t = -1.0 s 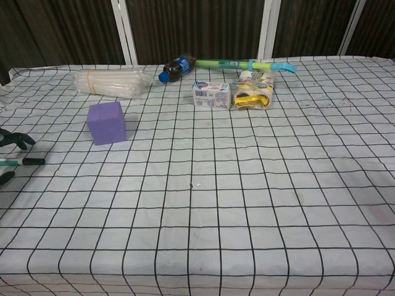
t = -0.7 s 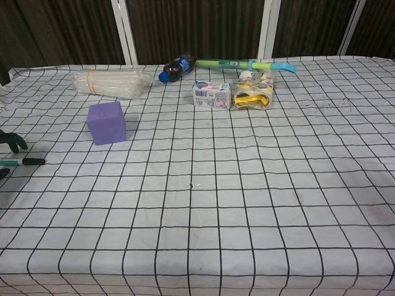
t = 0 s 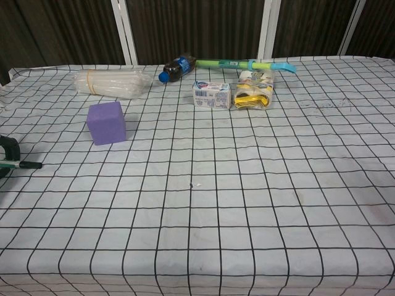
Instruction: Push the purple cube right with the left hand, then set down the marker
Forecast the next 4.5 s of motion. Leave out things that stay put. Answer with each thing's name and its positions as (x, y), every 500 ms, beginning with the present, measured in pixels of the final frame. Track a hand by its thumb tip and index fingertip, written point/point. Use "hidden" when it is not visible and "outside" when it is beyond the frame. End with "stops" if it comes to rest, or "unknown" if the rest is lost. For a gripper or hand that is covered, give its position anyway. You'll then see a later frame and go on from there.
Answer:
purple cube: (106, 123) (106, 123) (106, 123) (115, 122) (141, 122) (189, 127) (200, 129) stops
green marker with black cap: (8, 164) (11, 149) (31, 128) (62, 127) (93, 126) (139, 128) (114, 127) (65, 143) (58, 152) (59, 152)
left robot hand: (9, 168)/(9, 160) (11, 154)/(5, 147) (33, 131)/(27, 125) (67, 130)/(61, 124) (99, 128)/(92, 122) (144, 131)/(137, 125) (118, 130)/(112, 124) (69, 147)/(62, 140) (56, 161)/(60, 135) outside

